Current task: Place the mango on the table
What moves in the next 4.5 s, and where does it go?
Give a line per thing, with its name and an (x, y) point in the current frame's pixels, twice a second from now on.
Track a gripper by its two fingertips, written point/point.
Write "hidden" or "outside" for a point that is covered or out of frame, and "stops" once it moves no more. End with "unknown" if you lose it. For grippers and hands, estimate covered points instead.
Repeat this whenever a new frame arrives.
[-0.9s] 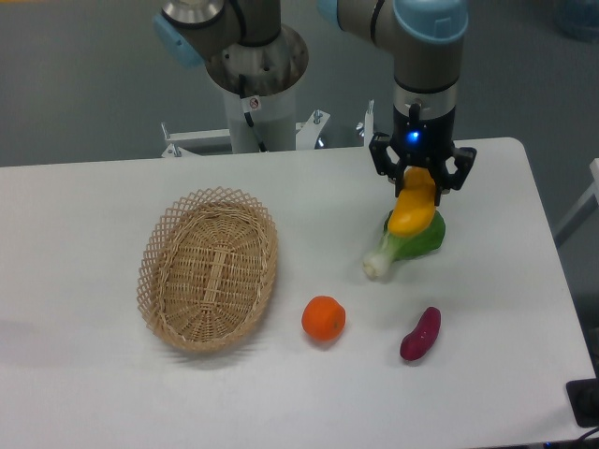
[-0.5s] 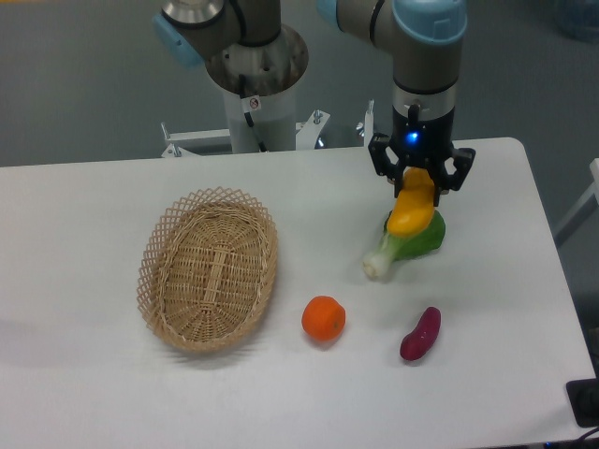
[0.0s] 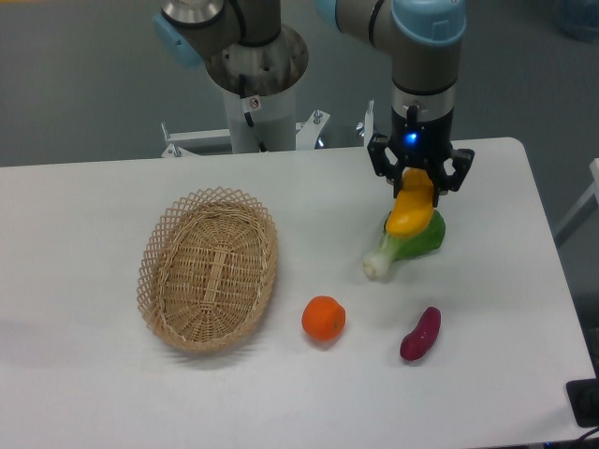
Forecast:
yellow mango: (412, 203) (415, 219) (433, 246) (456, 271) (447, 281) (437, 283) stops
gripper: (432, 202)/(401, 195) (432, 213)/(401, 206) (447, 240)/(418, 230) (482, 272)/(456, 260) (467, 286)/(446, 270) (455, 285)/(434, 267) (466, 286)/(428, 256) (498, 280)/(453, 253) (547, 237)/(494, 211) (574, 181)/(529, 147)

